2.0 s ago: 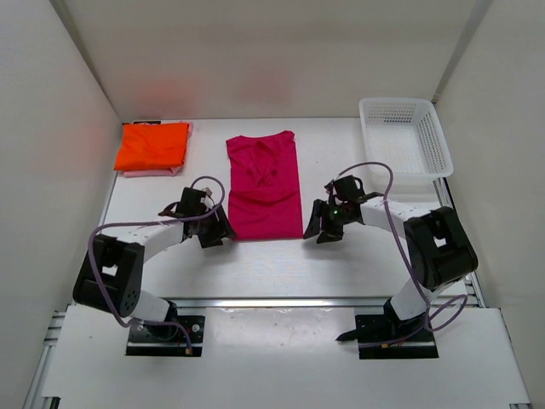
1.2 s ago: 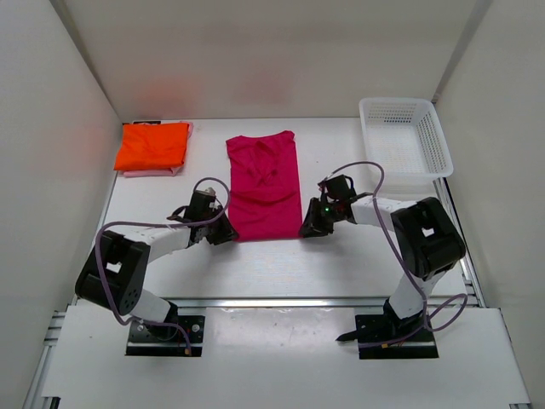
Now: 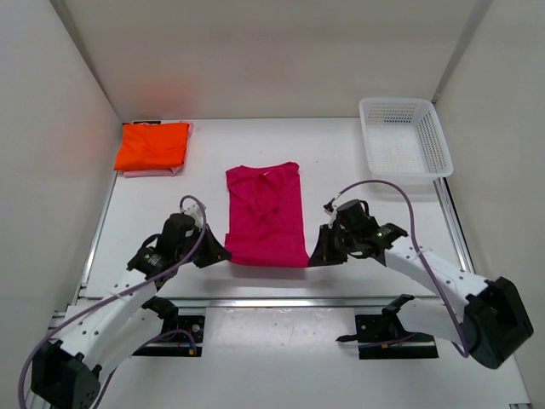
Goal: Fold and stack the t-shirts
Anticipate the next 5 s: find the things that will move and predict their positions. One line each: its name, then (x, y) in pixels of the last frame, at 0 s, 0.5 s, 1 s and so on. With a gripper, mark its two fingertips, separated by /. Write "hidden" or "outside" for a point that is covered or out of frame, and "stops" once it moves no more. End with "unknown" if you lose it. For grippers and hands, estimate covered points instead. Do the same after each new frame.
magenta t-shirt: (266, 216) (269, 237) (269, 224) (270, 213) (271, 202) stops
robot's left gripper: (230, 255)/(230, 255) (227, 284)/(227, 284) (231, 227)/(231, 227) (233, 190)/(233, 190) (228, 164)/(238, 155) (221, 183)/(232, 177) (230, 179)/(241, 173) (239, 173)/(246, 168) (241, 176)/(247, 172) (245, 177)/(245, 177) (237, 171)/(237, 171)
robot's right gripper: (310, 264)/(310, 264) (312, 285)/(312, 285) (309, 228)/(309, 228) (309, 192)/(309, 192) (312, 162)/(321, 164) (312, 181)/(319, 182) (307, 183)/(313, 184) (307, 181)/(312, 182) (305, 185)/(305, 185) (304, 182)/(304, 182) (300, 167)/(300, 167)

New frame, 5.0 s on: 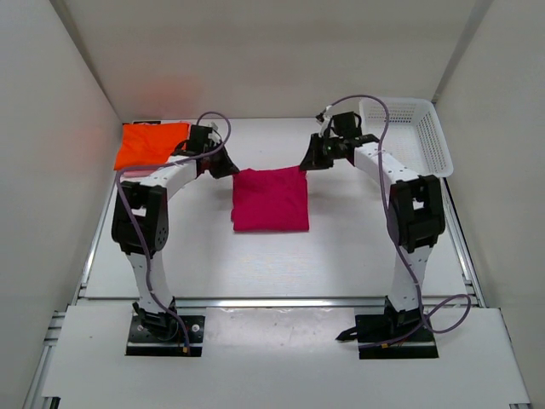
magenta t-shirt: (270, 200) (269, 198) (269, 198) (268, 198) (269, 200) (265, 201) (246, 193) (220, 176) (193, 155) (176, 141) (172, 133)
robot's left gripper: (237, 171)/(237, 171) (222, 171)/(230, 165) (223, 194)/(241, 188) (233, 196)/(251, 196) (225, 198)/(250, 198) (223, 202)/(243, 200) (232, 195)/(233, 195) (200, 157)/(201, 157) (170, 130)/(171, 130) (164, 115)/(165, 116) (165, 109)/(166, 109)
robot's right gripper: (300, 167)/(300, 167) (309, 164)/(314, 165) (314, 182)/(319, 182) (325, 188)/(329, 189) (327, 189)/(330, 189) (325, 188)/(329, 189) (325, 189)/(328, 189) (337, 183)/(339, 183) (334, 197)/(335, 197) (334, 208)/(335, 208) (331, 207)/(332, 207)

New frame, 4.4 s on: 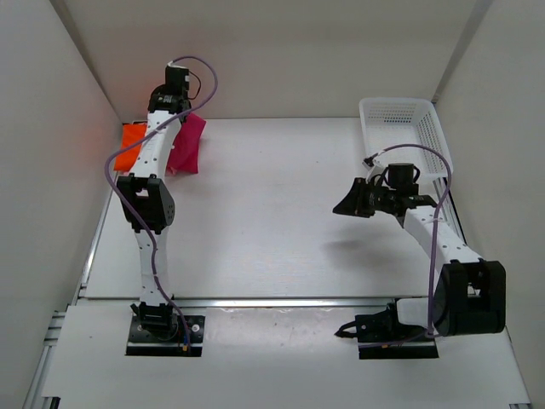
magenta t-shirt: (177, 143) (173, 135) (170, 126) (161, 128) (156, 138) (153, 136) (150, 138) stops
robot's left gripper: (163, 117)/(165, 118) (166, 110)/(168, 110) (155, 106)/(157, 106) (140, 108)/(142, 108) (139, 131)/(140, 131) (114, 123)/(130, 118) (145, 123)/(154, 121) (169, 144)/(188, 145) (171, 140)/(186, 143) (173, 148)/(181, 150) (175, 152)/(175, 152)
robot's right gripper: (334, 210)/(335, 210) (331, 208)/(332, 208) (328, 205)/(329, 205) (326, 204)/(327, 204) (318, 203)/(318, 203) (312, 201)/(312, 201) (308, 198)/(309, 198) (316, 203)/(316, 203) (320, 205)/(320, 205) stops

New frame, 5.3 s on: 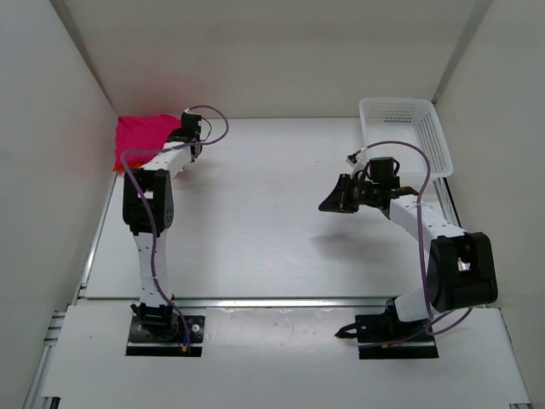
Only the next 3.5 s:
robot's left gripper: (173, 157)/(175, 157) (160, 150)/(190, 151) (166, 204)/(195, 201) (165, 220)/(195, 216) (168, 227)/(197, 223) (170, 230)/(198, 226) stops
robot's right gripper: (319, 208)/(319, 208) (320, 199)/(321, 199) (317, 200)/(318, 200) (319, 197)/(321, 197) (319, 196)/(321, 196) (321, 195)/(323, 195) (321, 200)/(332, 199) (323, 199)/(335, 197)

